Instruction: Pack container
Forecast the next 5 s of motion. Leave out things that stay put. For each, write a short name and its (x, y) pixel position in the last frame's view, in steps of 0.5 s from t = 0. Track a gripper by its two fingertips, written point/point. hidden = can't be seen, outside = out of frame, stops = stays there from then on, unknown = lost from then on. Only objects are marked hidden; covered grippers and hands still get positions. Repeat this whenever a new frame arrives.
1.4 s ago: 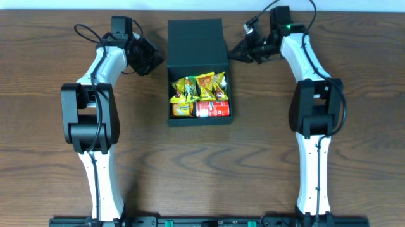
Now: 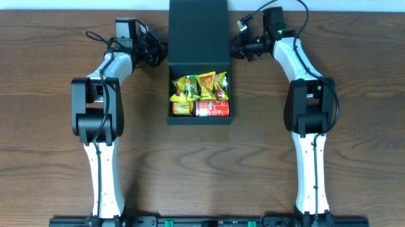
dark green box with hinged lid: (199, 63) (199, 62) (199, 62) (199, 89) (199, 94) stops
robot's left gripper: (174, 45)/(174, 45) (174, 39)/(174, 38) (178, 26)/(178, 26) (179, 24)/(179, 24) (147, 18)/(147, 17) (128, 18)/(129, 18) (95, 98)/(96, 97) (85, 123)/(121, 114) (88, 153)/(124, 141) (59, 158)/(98, 145) (79, 157)/(113, 147)
robot's right gripper: (220, 50)/(220, 50) (228, 39)/(228, 39) (232, 25)/(232, 25) (229, 8)/(229, 8) outside outside (296, 67)/(296, 67) (270, 96)/(309, 90) stops

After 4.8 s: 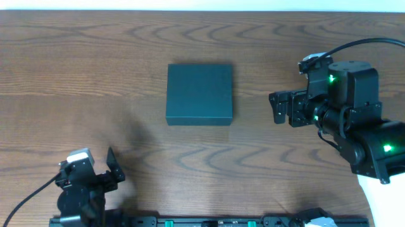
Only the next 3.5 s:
robot's left gripper: (74, 159)/(110, 149) (84, 159)/(117, 150) (91, 161)/(121, 152) stops
robot's right gripper: (269, 96)/(307, 90) (269, 96)/(307, 90) (269, 96)/(307, 90) (269, 96)/(307, 90) (276, 93)/(316, 86) (295, 138)/(333, 136) (286, 148)/(320, 147) (283, 152)/(316, 150)

